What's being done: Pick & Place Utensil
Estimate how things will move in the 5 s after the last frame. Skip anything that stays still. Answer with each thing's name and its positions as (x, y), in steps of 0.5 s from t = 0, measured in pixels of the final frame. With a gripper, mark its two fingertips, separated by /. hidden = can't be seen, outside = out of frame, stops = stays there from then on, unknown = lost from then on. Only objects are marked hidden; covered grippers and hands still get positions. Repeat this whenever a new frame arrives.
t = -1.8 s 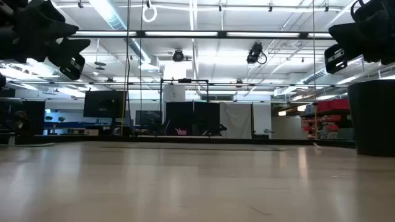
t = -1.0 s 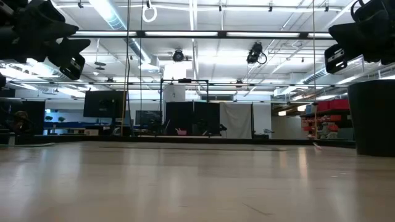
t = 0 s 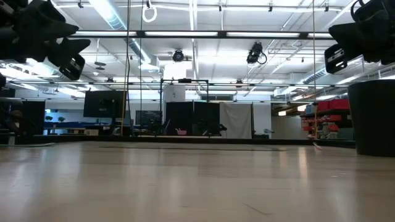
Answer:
robot's left gripper: (87, 43)/(76, 32) (85, 49)/(74, 37) (69, 18)/outside outside outside outside stops

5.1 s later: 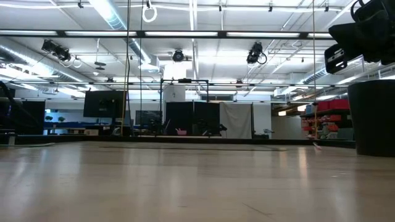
dark bowl: hidden hidden hidden hidden hidden (70, 100) (159, 99) (188, 99) (194, 110) (193, 122) (191, 129)
robot's left gripper: outside outside outside outside outside (13, 84)/(12, 84) (137, 90)/(137, 90) (182, 94)/(182, 94) (190, 106)/(190, 106) (187, 118)/(187, 118) (184, 124)/(184, 124)

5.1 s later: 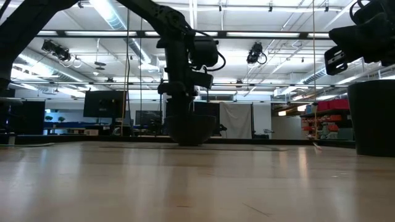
robot's left gripper: (184, 124)/(184, 124) (185, 124)/(185, 124) (186, 114)/(183, 116) (172, 83)/(169, 80) (162, 61)/(158, 54) (168, 14)/(162, 2) (147, 18)/(138, 6) (145, 21)/(136, 8) (144, 24)/(135, 12) (143, 25)/(134, 13) (143, 27)/(134, 15)
robot's right gripper: (332, 34)/(330, 35) (332, 34)/(330, 35) (332, 34)/(330, 35) (332, 34)/(330, 35) (332, 34)/(330, 35) (332, 34)/(330, 35) outside outside outside outside outside

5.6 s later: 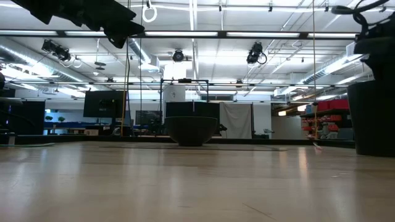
tall dark cup: (376, 118) (374, 118) (350, 109) (297, 76) (265, 98) (239, 118) (238, 124) stops
robot's right gripper: (384, 102)/outside (354, 106)/(391, 105) (337, 103)/(365, 104) (272, 61)/(291, 64) (229, 90)/(245, 93) (230, 111)/(246, 111) (228, 117)/(244, 118) (225, 110)/(244, 112) (233, 80)/(252, 84) (281, 90)/(301, 88) (297, 127)/(316, 128)

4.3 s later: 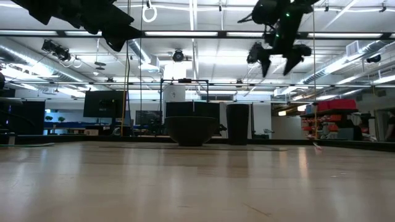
pink straw: (317, 146) (317, 146) (317, 146) (319, 146) (330, 146) (337, 148) (338, 150) (339, 146) (337, 129) (290, 82) (250, 73)
robot's right gripper: (265, 78)/(285, 76) (289, 118)/(309, 119) (304, 137)/(321, 138) (313, 149)/(322, 149) (318, 151)/(318, 151) (324, 147)/(327, 147) (305, 148)/(312, 148) (308, 150)/(310, 150) (305, 143)/(305, 143) (273, 70)/(273, 70) (243, 43)/(243, 43)

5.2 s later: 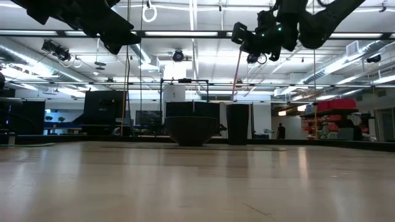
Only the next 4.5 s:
pink straw: (237, 75) (239, 91) (241, 102) (238, 102) (231, 102) stops
robot's left gripper: (139, 40)/(131, 29) (138, 42)/(131, 30) (138, 42)/(130, 30) (132, 49)/(123, 38) (131, 50)/(123, 38) (131, 50)/(123, 38) (128, 54)/(120, 42) (126, 57)/(118, 45) stops
robot's right gripper: (240, 49)/(240, 49) (240, 62)/(240, 62) (238, 74)/(242, 75) (242, 53)/(249, 55) (313, 76)/(318, 87) outside outside outside stops

